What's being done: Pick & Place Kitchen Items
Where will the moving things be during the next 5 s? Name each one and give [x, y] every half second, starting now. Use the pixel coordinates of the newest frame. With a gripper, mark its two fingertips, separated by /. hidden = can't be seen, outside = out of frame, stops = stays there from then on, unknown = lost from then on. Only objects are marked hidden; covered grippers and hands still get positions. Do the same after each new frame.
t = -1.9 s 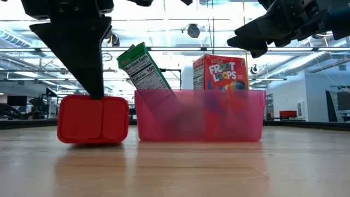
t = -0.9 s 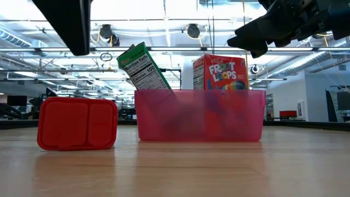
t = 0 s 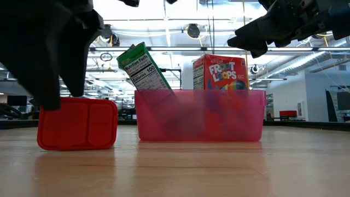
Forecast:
spice tin with red lid: [78, 123] [78, 123] [74, 123] [71, 124] [71, 124] [71, 124] [71, 122] [70, 116] [73, 115] [98, 115] [129, 115]
robot's left gripper: [82, 94]/[61, 106] [73, 86]/[30, 96] [87, 93]/[52, 101] [81, 99]/[31, 102] [85, 89]/outside [107, 89]/[41, 90] [115, 92]/[50, 94] [102, 101]/[32, 98] [109, 114]/[50, 111] [123, 124]/[55, 120] [162, 129]/[86, 134]
robot's right gripper: [233, 39]/[227, 46] [233, 39]/[227, 46] [233, 39]/[227, 46] [234, 41]/[227, 48] [234, 42]/[227, 49] [234, 42]/[227, 49] [233, 42]/[227, 49] [233, 42]/[227, 49] [230, 45]/[226, 51] stops

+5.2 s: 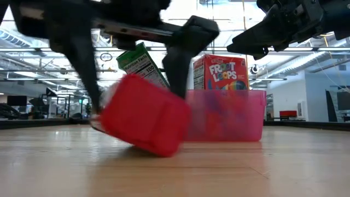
spice tin with red lid: [141, 115] [159, 115] [177, 115] [177, 117] [172, 119] [174, 125] [175, 120] [165, 109] [179, 19] [167, 2] [156, 29]
robot's left gripper: [178, 125]/[101, 132] [209, 114]/[153, 121] [213, 113]/[172, 119] [212, 108]/[181, 125] [209, 107]/[180, 128] [211, 109]/[193, 128] [211, 121]/[198, 136] [205, 107]/[200, 112] [209, 25]/[212, 3] outside [162, 26]/[173, 28]
robot's right gripper: [231, 45]/[226, 51] [230, 46]/[226, 51] [231, 46]/[226, 52] [231, 46]/[226, 52] [230, 47]/[226, 53] [230, 49]/[226, 55] [231, 52]/[227, 57] [230, 57]/[227, 61] stops

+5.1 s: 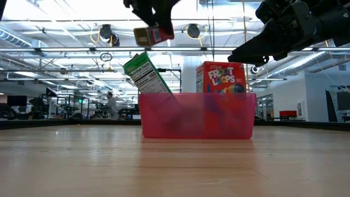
robot's left gripper: [159, 29]/[171, 32] [145, 58]/[159, 63] [146, 69]/[162, 72] [148, 75]/[164, 74] [149, 76]/[164, 75] [151, 81]/[168, 79] [150, 81]/[170, 79] [151, 80]/[170, 80] [159, 74]/[178, 76] [167, 49]/[181, 49] [136, 54]/[138, 48]
robot's right gripper: [230, 57]/[227, 61] [230, 57]/[227, 61] [231, 58]/[227, 62] [231, 58]/[227, 62] [231, 59]/[227, 62] [233, 61]/[229, 65] [232, 63]/[229, 67] [232, 63]/[229, 67] [232, 63]/[229, 67] [237, 53]/[234, 57] [261, 51]/[257, 54]

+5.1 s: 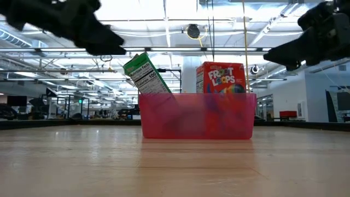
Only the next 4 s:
robot's left gripper: [130, 52]/[129, 43] [100, 66]/[87, 55] [97, 70]/[90, 58] [93, 47]/[87, 34] [91, 57]/[85, 46] stops
robot's right gripper: [265, 52]/[261, 56] [279, 56]/[273, 60] [292, 59]/[282, 64] [295, 56]/[285, 62] [294, 29]/[283, 36] stops

